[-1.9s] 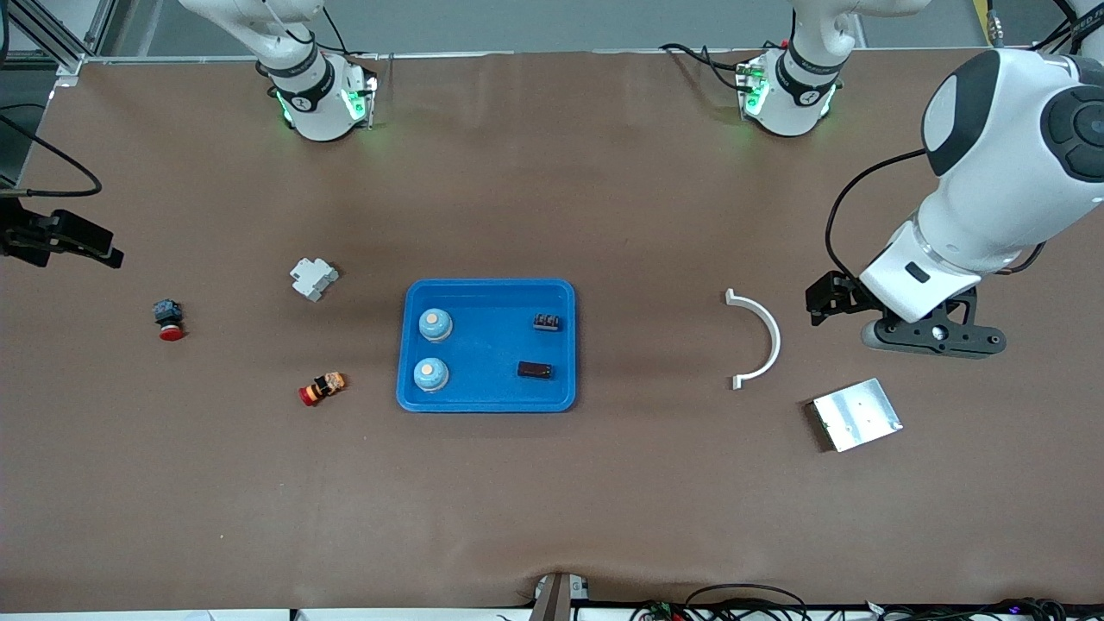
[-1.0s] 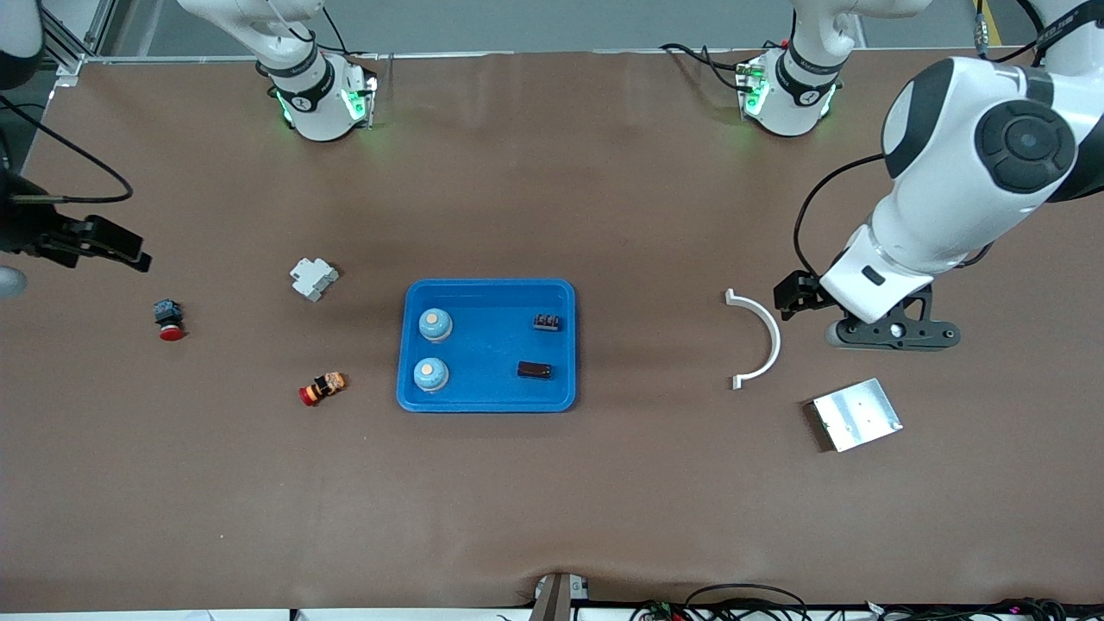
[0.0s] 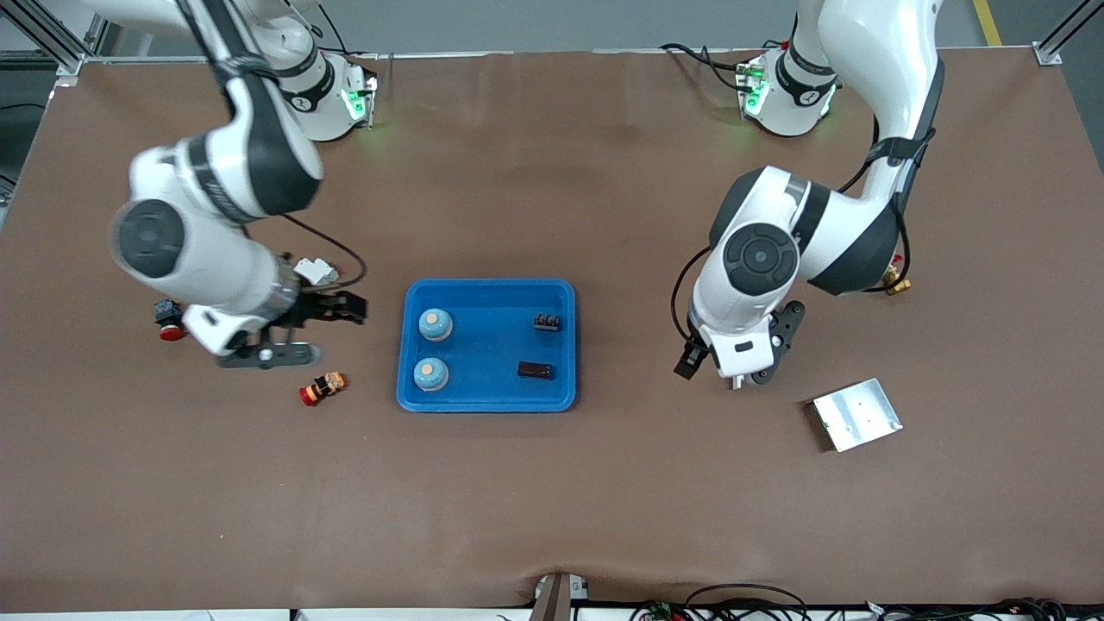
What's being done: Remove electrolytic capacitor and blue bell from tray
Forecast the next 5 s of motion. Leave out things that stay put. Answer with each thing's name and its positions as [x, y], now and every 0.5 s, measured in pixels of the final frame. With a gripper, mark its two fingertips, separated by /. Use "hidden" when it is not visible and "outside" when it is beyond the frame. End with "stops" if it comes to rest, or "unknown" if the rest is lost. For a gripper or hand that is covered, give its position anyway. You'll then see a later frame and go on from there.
light blue bell: [435, 324] [435, 324] [435, 324] [435, 324] [435, 324] [435, 324] [435, 324] [435, 324] [431, 324] [368, 322] [303, 319]
robot's left gripper: [687, 362]/[712, 316] [661, 362]/[671, 311] [613, 353]/[614, 304] [587, 342]/[588, 295] [570, 339]/[568, 295] [555, 340]/[554, 296] [547, 347]/[547, 304] stops
robot's right gripper: [303, 321]/[358, 318] [392, 315]/[441, 317] [410, 316]/[452, 334] [418, 314]/[452, 342] [422, 311]/[453, 341] [421, 309]/[451, 339] [421, 313]/[450, 341] [430, 315]/[452, 336] [427, 318]/[447, 339] [390, 314]/[416, 331] [281, 314]/[311, 323]

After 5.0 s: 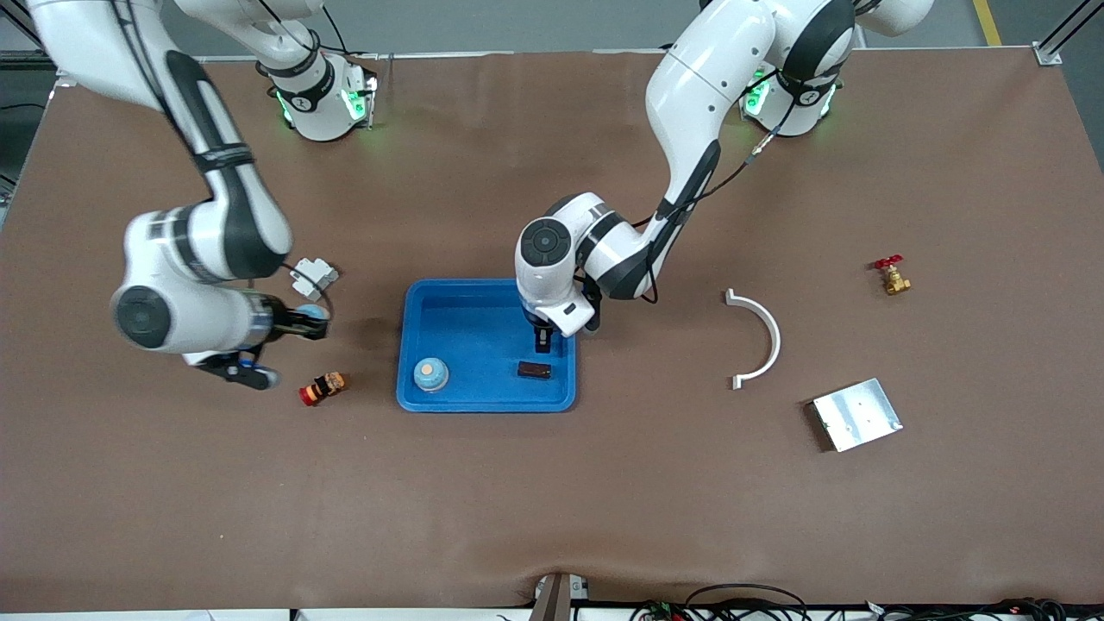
light blue bell: [310, 319] [202, 319] [221, 309] [221, 307] hidden hidden hidden [231, 310] stops
robot's left gripper: [544, 343]/[545, 310] [548, 343]/[548, 328] [547, 341]/[550, 325] [544, 325]/[556, 313] [587, 326]/[605, 321] [643, 337]/[661, 336] [675, 336]/[692, 337] [701, 337]/[717, 340] [712, 339]/[728, 342] [724, 340]/[740, 343] [724, 339]/[742, 343]
robot's right gripper: [290, 315]/[320, 324] [182, 316]/[213, 316] [201, 306]/[230, 305] [202, 304]/[231, 303] [196, 306]/[240, 304] [218, 331]/[264, 331] [303, 344]/[345, 364] [400, 366]/[428, 403] [416, 363]/[439, 403] [416, 356]/[439, 394] [416, 353]/[438, 392]

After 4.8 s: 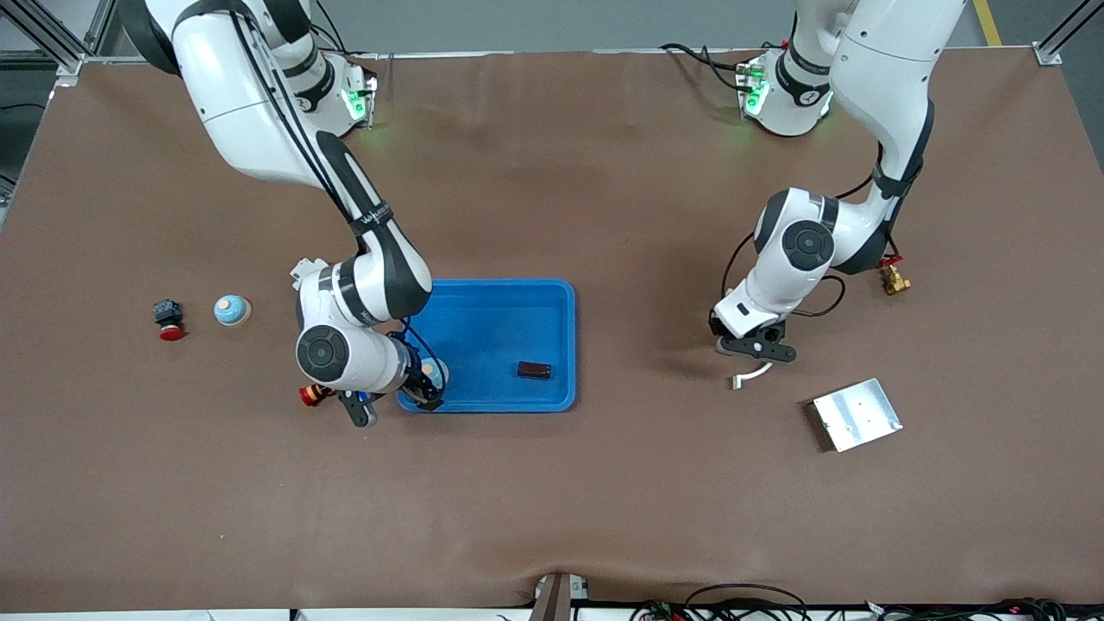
light blue bell: [431, 374] [431, 374] [431, 374] [429, 371] [417, 370] [357, 366] [296, 363] [269, 369] [275, 377] stops
robot's left gripper: [725, 340]/[741, 343] [719, 338]/[753, 344] [717, 344]/[765, 345] [667, 345]/[708, 325] [617, 349]/[642, 312] [597, 369]/[607, 325] [583, 378]/[590, 333] [571, 379]/[578, 335] [551, 383]/[559, 341] [535, 390]/[544, 349] [532, 387]/[541, 346]
robot's right gripper: [416, 354]/[438, 393] [417, 352]/[438, 391] [422, 351]/[443, 390] [428, 355]/[443, 383] [426, 353]/[443, 381] [376, 350]/[401, 372] [282, 351]/[311, 363] [252, 358]/[282, 365] [251, 360]/[289, 369] [218, 362]/[261, 372] [99, 304]/[150, 314]

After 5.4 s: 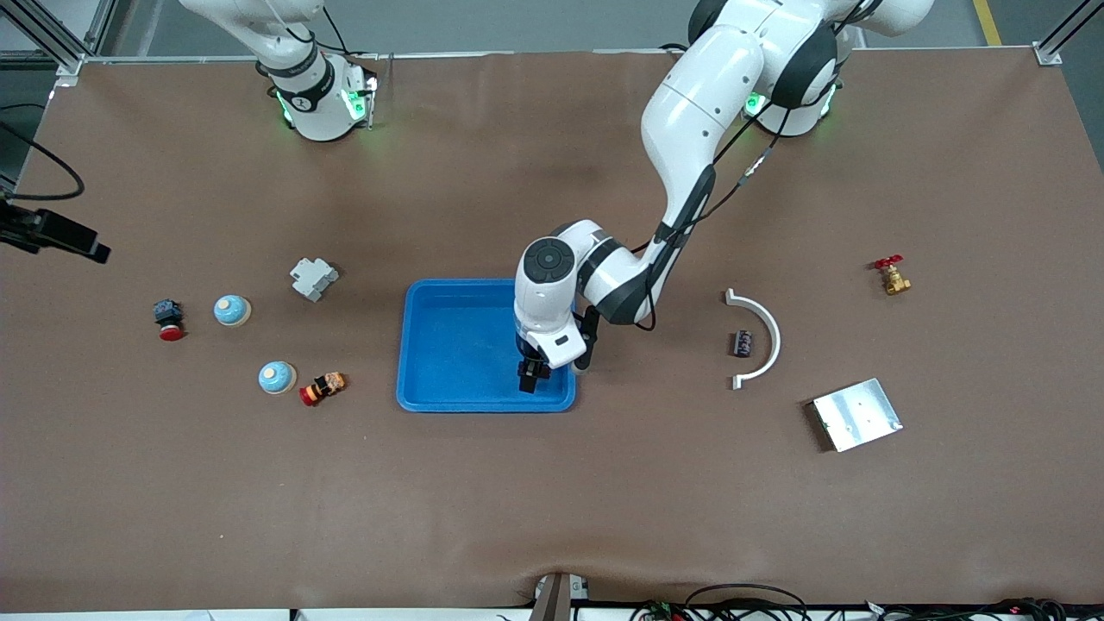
robot's left gripper: [530, 385]/[540, 345] [537, 382]/[545, 351] [543, 369]/[547, 355] [554, 361]/[563, 348] [592, 348]/[608, 340] [669, 342]/[687, 339] [744, 340]/[763, 340] [776, 341]/[795, 343] [798, 335]/[816, 337] stops
robot's right gripper: [44, 249]/[106, 258] [28, 242]/[95, 251] [36, 238]/[106, 246] [35, 237]/[105, 245] [36, 240]/[106, 247] [30, 241]/[101, 247] [20, 242]/[93, 245] [19, 242]/[93, 245] [9, 241]/[83, 245] stops

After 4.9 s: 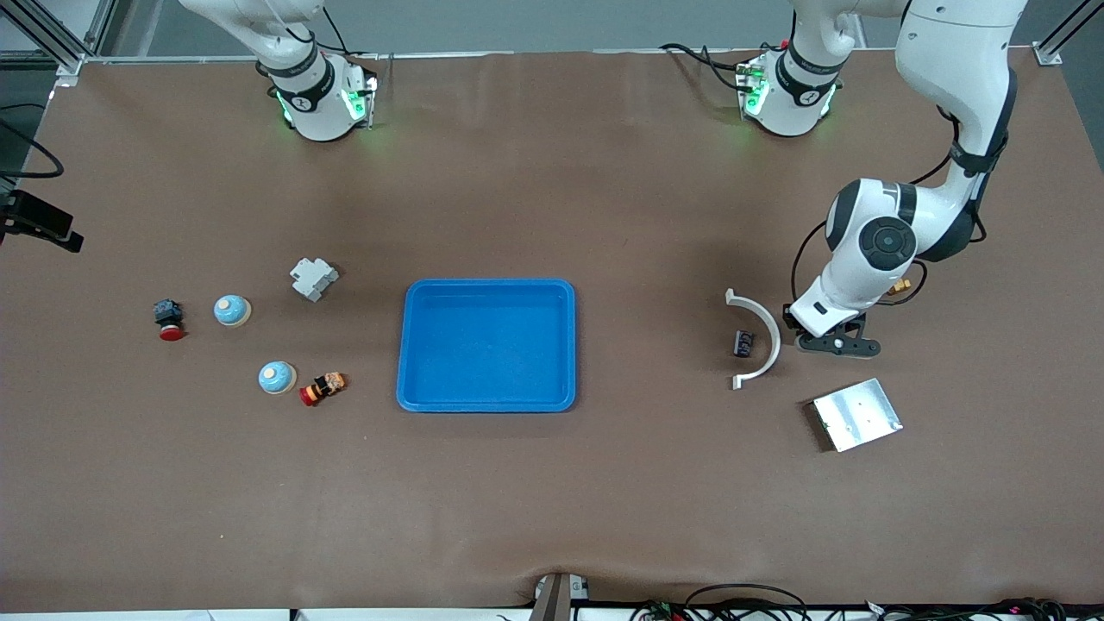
robot's left gripper: [801, 331]/[818, 332] [799, 334]/[815, 335] [797, 336]/[814, 338] [790, 339]/[836, 343] [801, 341]/[850, 344] [796, 353]/[847, 353] [805, 361]/[859, 361] [849, 339]/[911, 339] [914, 328]/[982, 327] [922, 308]/[994, 309] [902, 265]/[976, 272]

